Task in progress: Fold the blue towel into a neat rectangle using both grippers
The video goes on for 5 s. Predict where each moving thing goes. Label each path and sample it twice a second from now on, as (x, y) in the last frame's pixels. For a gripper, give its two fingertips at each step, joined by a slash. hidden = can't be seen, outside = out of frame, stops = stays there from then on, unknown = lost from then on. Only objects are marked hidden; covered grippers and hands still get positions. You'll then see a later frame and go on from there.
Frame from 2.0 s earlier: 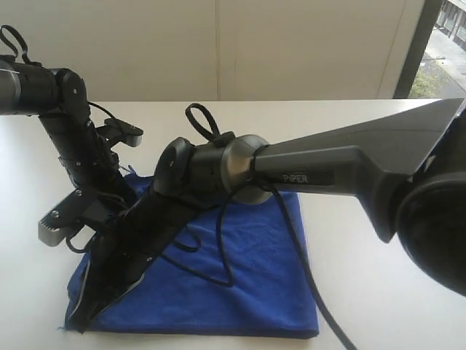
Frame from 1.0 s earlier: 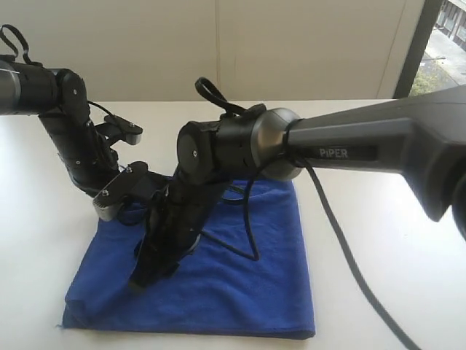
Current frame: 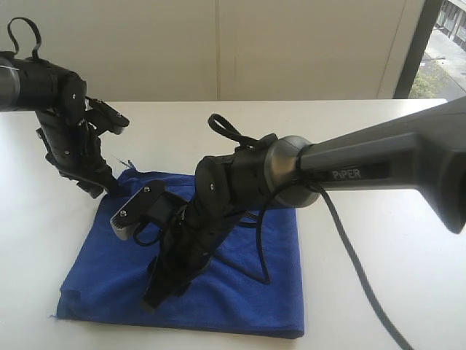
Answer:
robot's left gripper: (74, 177)/(102, 194) (105, 158)/(134, 170) (136, 174)/(148, 179) (139, 173)/(141, 174) (133, 159)/(135, 160) (132, 166)/(140, 172) (122, 138)/(137, 150) (144, 222)/(146, 223) (149, 251)/(151, 253) (109, 294)/(111, 295) (91, 323)/(93, 325)
robot's right gripper: (158, 299)/(176, 273) (158, 300)/(177, 273) (158, 300)/(177, 273) (158, 300)/(177, 273) (158, 300)/(177, 273) (158, 300)/(177, 273) (158, 299)/(177, 273) (214, 202)/(234, 180) (245, 241)/(257, 230) (252, 265)/(259, 259) (252, 269)/(258, 263)

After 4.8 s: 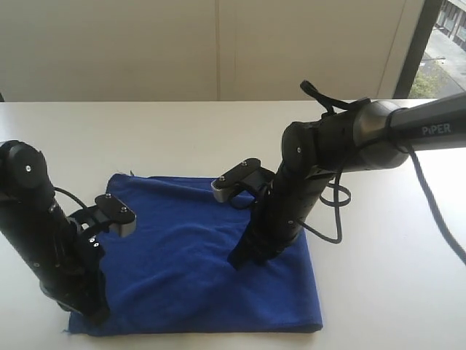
blue towel: (200, 259) (200, 259) (200, 259) (169, 261) (150, 259) (134, 256) (146, 250) (194, 246) (223, 258) (232, 271) (231, 273)
robot's left gripper: (100, 315)/(102, 316) (52, 328)/(54, 329) (141, 289)/(143, 290) (96, 304)/(98, 306) (34, 265)/(37, 266) (45, 257)/(48, 257) (29, 275)/(32, 275) (28, 281)/(31, 282) (26, 276)/(29, 277) (32, 284)/(35, 285) (102, 231)/(104, 232)
robot's right gripper: (252, 268)/(258, 262) (252, 269)/(258, 263) (252, 269)/(258, 264) (247, 220)/(254, 215) (247, 211)/(252, 206) (218, 200)/(218, 200) (238, 210)/(238, 210) (291, 225)/(291, 225) (336, 271)/(337, 271) (335, 333)/(335, 333) (307, 202)/(307, 202)

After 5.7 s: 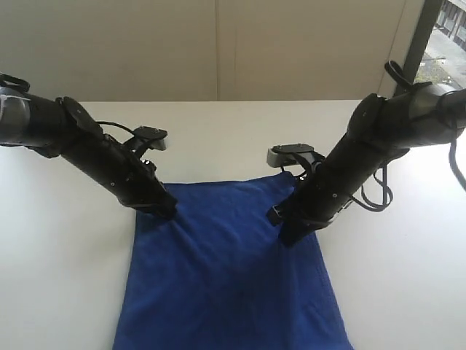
robot's left gripper: (172, 215)/(174, 216) (161, 216)/(163, 217) (165, 212)/(166, 212) (211, 245)/(213, 246) (210, 247)/(211, 247) (220, 244)/(222, 245) (219, 292)/(220, 293) stops
robot's right gripper: (281, 243)/(281, 243) (292, 246)/(292, 246) (295, 245)/(295, 245) (297, 265)/(297, 265) (315, 269)/(315, 269) (311, 251)/(311, 251) (292, 292)/(292, 292) (328, 299)/(328, 299) (304, 283)/(304, 282) (305, 298)/(306, 298) (322, 301)/(323, 301)

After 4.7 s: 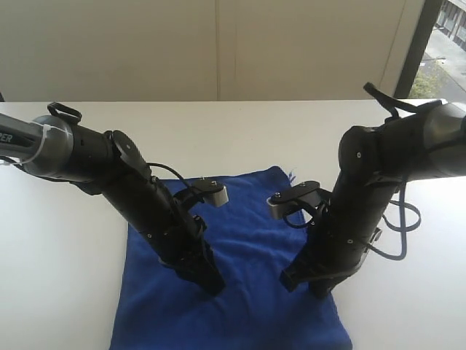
robot's left gripper: (218, 292)/(219, 293) (218, 292)/(219, 293) (218, 290)/(220, 291) (248, 178)/(249, 179) (263, 202)/(264, 203) (261, 205)/(263, 206) (260, 201)/(261, 202) (259, 198)/(261, 199) (249, 188)/(250, 189) (184, 209)/(185, 210) outside
robot's right gripper: (314, 297)/(315, 297) (330, 302)/(330, 302) (348, 286)/(348, 286) (306, 276)/(306, 276) (311, 310)/(311, 310) (328, 346)/(328, 346) outside outside (322, 327)/(322, 327) (327, 291)/(327, 291) (344, 316)/(344, 315)

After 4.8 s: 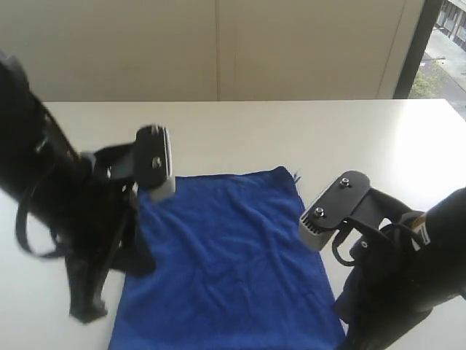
blue towel: (226, 271) (226, 271) (226, 271) (226, 271) (226, 271) (225, 273) (221, 277) (211, 284) (206, 272) (208, 261) (205, 251)
robot's left gripper: (146, 261)/(147, 264) (120, 342)/outside (115, 328)/outside (123, 333)/outside (122, 340)/outside (122, 347)/outside outside outside outside (96, 311)/(96, 318) (97, 262)/(98, 269)
robot's right gripper: (339, 314)/(339, 314) (337, 320)/(336, 295) outside/(330, 324) outside/(332, 335) outside/(331, 335) outside/(333, 345) outside outside (332, 328)/(332, 326) (312, 277)/(313, 275) (300, 250)/(301, 248)

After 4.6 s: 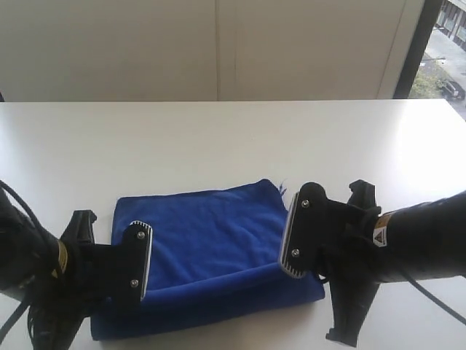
blue towel: (208, 260) (204, 249) (200, 238) (199, 226) (201, 216) (200, 215) (199, 214) (199, 213) (196, 216) stops
robot's left gripper: (98, 301)/(98, 307) (95, 255)/(96, 261) (106, 203)/(108, 209) (133, 176)/(134, 180) (130, 168)/(131, 172) (128, 171)/(130, 175) (125, 185)/(127, 189) (123, 190)/(124, 194) (114, 176)/(127, 209) (107, 142)/(123, 177) (127, 182)/(129, 184)
robot's right gripper: (309, 268)/(309, 267) (299, 252)/(299, 250) (282, 213)/(282, 212) (271, 185)/(272, 184) (274, 166)/(275, 165) (271, 175)/(272, 174) (278, 180)/(279, 179) (272, 185)/(280, 175) (268, 181)/(285, 159) (270, 138)/(290, 114) (282, 167)/(282, 167)

